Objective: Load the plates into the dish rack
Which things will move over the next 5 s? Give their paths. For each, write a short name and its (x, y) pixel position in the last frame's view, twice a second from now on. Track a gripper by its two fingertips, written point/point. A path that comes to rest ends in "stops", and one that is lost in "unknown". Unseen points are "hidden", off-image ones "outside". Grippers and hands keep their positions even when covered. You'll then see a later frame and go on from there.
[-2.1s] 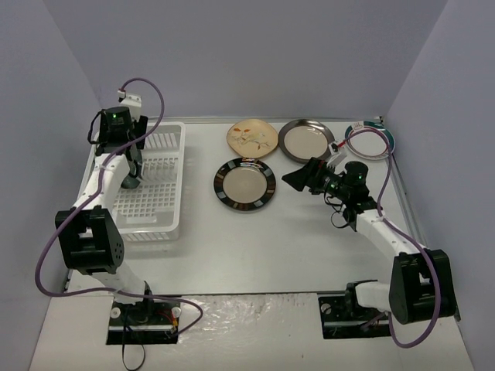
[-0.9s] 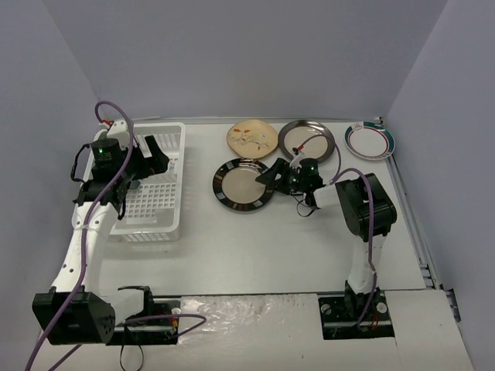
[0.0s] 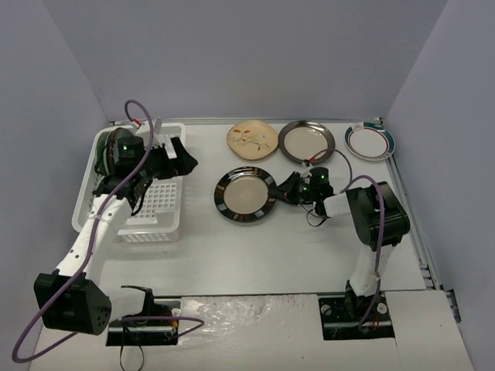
dark striped-rim plate: (245, 194) (251, 170) (246, 170) (247, 169) (239, 170) (175, 145) (138, 146) (137, 152) (136, 155) stops
robot's left gripper: (171, 164)/(196, 161) (196, 166)/(218, 162) (218, 169)/(234, 163) (225, 164)/(227, 163) (220, 164)/(222, 163) (154, 136)/(156, 136) (119, 129)/(122, 130) (121, 139)/(124, 140) (127, 142)/(130, 143) (113, 134)/(128, 138) (99, 131)/(135, 129)
robot's right gripper: (269, 192)/(270, 193) (277, 174)/(277, 175) (273, 171)/(274, 172) (274, 170)/(275, 171) (272, 168)/(280, 173) (284, 167)/(299, 170) (284, 170)/(299, 174) (284, 171)/(298, 174) (283, 173)/(298, 176) (283, 173)/(298, 176) (312, 165)/(330, 177)

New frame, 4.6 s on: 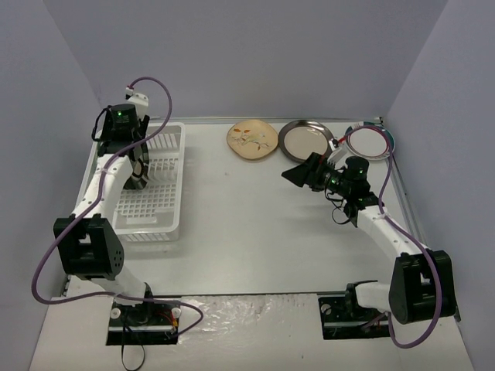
white plate with green and red rim: (370, 141) (370, 141) (370, 141) (370, 141) (370, 140) (368, 140) (365, 137) (354, 128) (296, 131) (249, 142) (230, 153)
robot's left gripper: (110, 131)/(129, 136) (101, 137)/(138, 133) (142, 176)/(173, 175) (136, 175)/(169, 173) (137, 175)/(169, 173) (137, 176)/(169, 173) (140, 174)/(172, 172) (144, 173)/(175, 171) (168, 168)/(195, 165) (187, 151)/(210, 146) (202, 156)/(222, 151)
robot's right gripper: (283, 173)/(298, 177) (324, 163)/(341, 178) (352, 165)/(362, 185) (363, 151)/(366, 171) (371, 150)/(371, 162) (370, 158)/(370, 159) (368, 161)/(368, 162) (363, 148)/(362, 149) (309, 149)/(309, 150) (258, 162)/(258, 163) (250, 164)/(250, 165)

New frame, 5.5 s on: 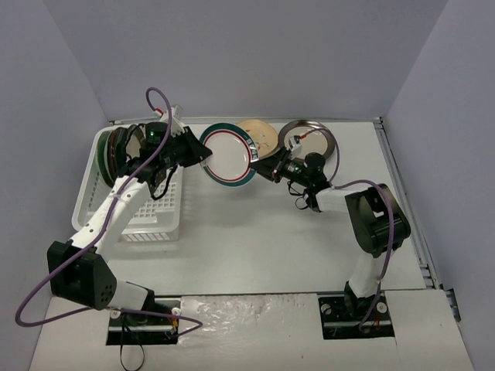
white plate with green and red rim: (229, 155) (217, 152) (172, 145) (152, 146) (154, 153) (150, 156) (144, 158) stops
robot's left gripper: (210, 152)/(212, 152) (198, 148)/(200, 148) (147, 128)/(150, 128) (135, 130)/(138, 131) (139, 139)/(141, 140) (138, 144)/(141, 145) (127, 143)/(144, 147) (116, 132)/(151, 131) (129, 165)/(161, 162) (133, 164)/(165, 162) (137, 164)/(168, 162)
robot's right gripper: (249, 165)/(249, 166) (251, 157)/(258, 163) (270, 160)/(288, 164) (285, 164)/(304, 168) (287, 166)/(305, 170) (286, 167)/(304, 170) (288, 167)/(307, 171) (312, 164)/(331, 179) (320, 157)/(333, 174) (319, 145)/(325, 157) (325, 155)/(325, 157)

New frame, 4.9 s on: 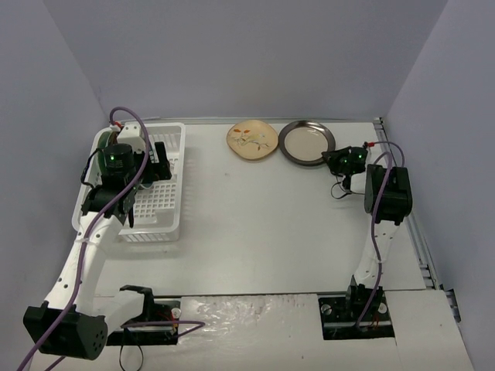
cream plate with metallic rim: (307, 143) (315, 152) (296, 138) (248, 149) (241, 154) (238, 159) (202, 157) (161, 139) (157, 146) (155, 154) (152, 156)
robot's left gripper: (137, 165)/(168, 163) (157, 163)/(184, 159) (194, 150)/(218, 146) (206, 155)/(229, 149) (214, 154)/(222, 152) (214, 158)/(216, 157) (178, 147)/(181, 147) (131, 121)/(134, 122) (138, 132)/(141, 132) (139, 143)/(142, 144) (129, 138)/(145, 141)
robot's right gripper: (324, 155)/(325, 156) (333, 165)/(333, 167) (322, 141)/(323, 142) (270, 151)/(271, 152) (266, 153)/(266, 154) (263, 151)/(268, 158) (275, 153)/(288, 161) (283, 156)/(298, 162) (284, 159)/(300, 166) (285, 163)/(300, 170) (284, 164)/(299, 172)

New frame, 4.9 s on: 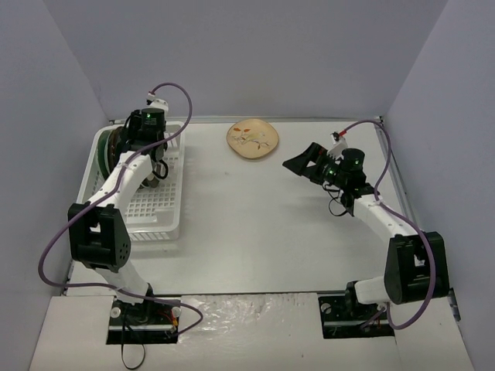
tan plate with bird design: (252, 139) (252, 139) (252, 139) (252, 139) (252, 140) (256, 146) (259, 164) (239, 159) (229, 164) stops
robot's left gripper: (130, 138)/(144, 142) (114, 128)/(147, 129) (123, 163)/(157, 161) (127, 170)/(160, 166) (126, 169)/(159, 166) (131, 168)/(164, 165) (167, 166)/(194, 161) (189, 163)/(214, 158) (200, 163)/(213, 159) (206, 163)/(211, 161) (207, 164)/(210, 163)
robot's right gripper: (284, 164)/(299, 171) (275, 157)/(291, 166) (268, 150)/(283, 160) (263, 144)/(273, 153) (267, 149)/(268, 151) (277, 160)/(278, 161) (278, 169)/(278, 170) (256, 163)/(256, 164) (253, 165)/(253, 166) stops

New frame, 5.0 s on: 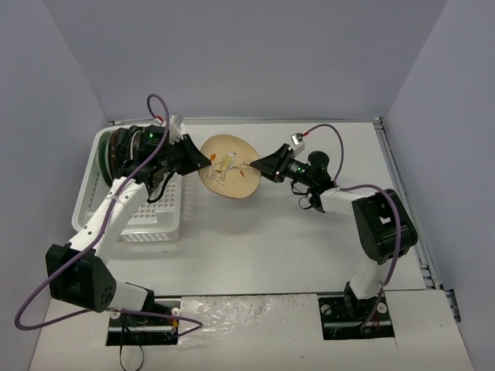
tan plate with bird design: (230, 166) (223, 167) (185, 145) (164, 136) (170, 145) (173, 149) (173, 151) (170, 153) (167, 155) stops
robot's left gripper: (207, 163)/(210, 162) (202, 164)/(205, 163) (164, 140)/(168, 140) (145, 126)/(149, 127) (155, 130)/(158, 131) (157, 133)/(160, 134) (155, 133)/(159, 134) (157, 139)/(160, 140) (148, 142)/(160, 144) (138, 127)/(164, 129) (107, 151)/(145, 148)
robot's right gripper: (251, 164)/(253, 167) (252, 160)/(263, 165) (278, 160)/(295, 165) (281, 162)/(298, 167) (282, 164)/(299, 169) (282, 166)/(299, 172) (282, 166)/(299, 172) (282, 168)/(298, 173) (282, 168)/(299, 173) (284, 166)/(301, 171) (298, 162)/(320, 166)

